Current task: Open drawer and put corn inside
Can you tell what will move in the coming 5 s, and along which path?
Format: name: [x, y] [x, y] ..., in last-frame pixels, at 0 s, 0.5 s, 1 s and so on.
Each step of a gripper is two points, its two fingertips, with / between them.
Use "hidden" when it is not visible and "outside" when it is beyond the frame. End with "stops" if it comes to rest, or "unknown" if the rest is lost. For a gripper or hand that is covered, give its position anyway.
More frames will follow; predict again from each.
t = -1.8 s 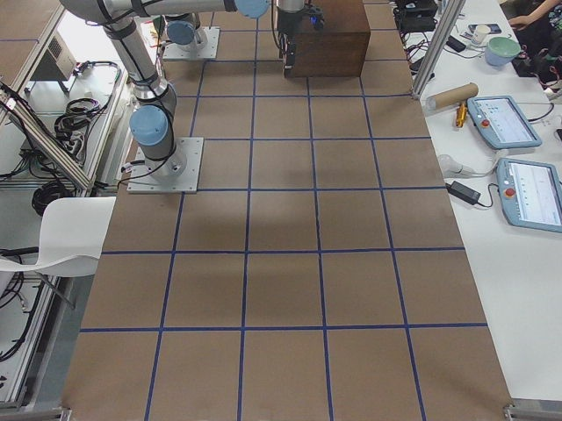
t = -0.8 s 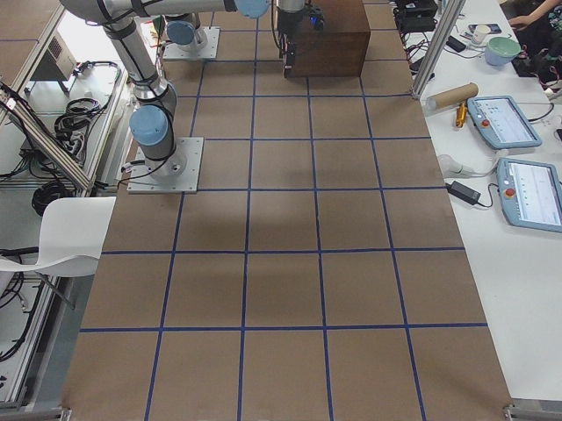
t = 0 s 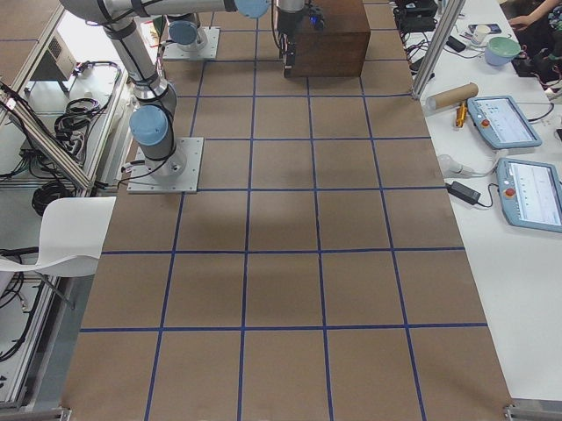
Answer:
robot's left gripper: outside outside outside outside outside outside [310, 3]/[312, 2] [310, 7]/[313, 6] [310, 10]/[312, 9] stops

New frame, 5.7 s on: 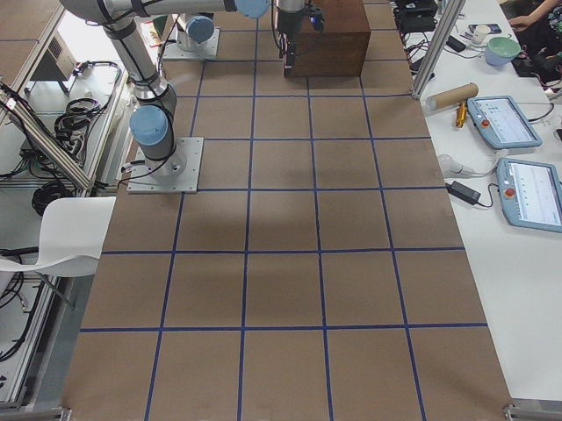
robot's left gripper: [307, 11]/[310, 11] [306, 9]/[308, 9] [304, 7]/[307, 7] [303, 4]/[306, 5] [302, 2]/[305, 3] [300, 1]/[303, 2] outside/[302, 1] outside outside outside outside

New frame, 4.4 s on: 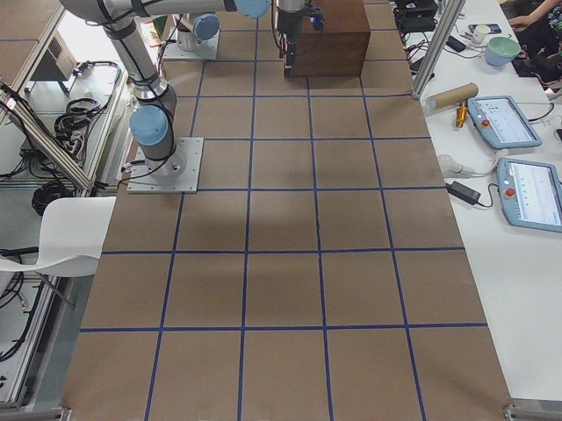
robot's left gripper: outside outside outside outside/[293, 1] [290, 1]/[291, 7] [290, 2]/[291, 9] [290, 2]/[290, 6] outside outside outside outside

